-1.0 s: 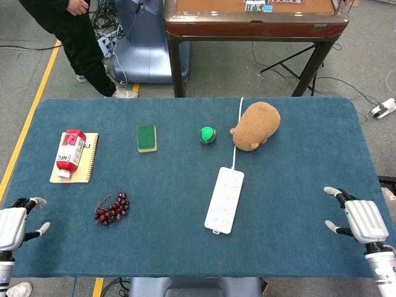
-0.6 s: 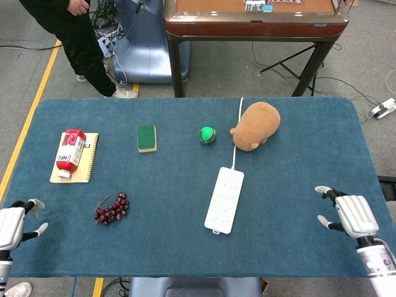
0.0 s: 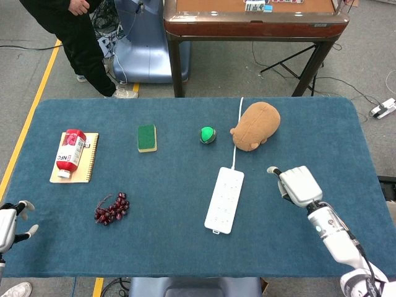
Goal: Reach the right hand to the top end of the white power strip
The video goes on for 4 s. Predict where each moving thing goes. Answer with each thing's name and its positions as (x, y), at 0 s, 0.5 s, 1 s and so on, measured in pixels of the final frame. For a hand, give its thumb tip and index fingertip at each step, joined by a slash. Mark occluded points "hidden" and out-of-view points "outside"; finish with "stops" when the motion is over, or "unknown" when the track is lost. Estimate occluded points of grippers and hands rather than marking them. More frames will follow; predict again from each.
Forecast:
right robot hand: (284, 196)/(268, 171) (254, 192)/(239, 170) (248, 194)/(236, 174) (246, 194)/(235, 176) (244, 195)/(231, 178) (243, 195)/(231, 178) (243, 194)/(231, 179) (243, 196)/(231, 179) (260, 195)/(246, 173)

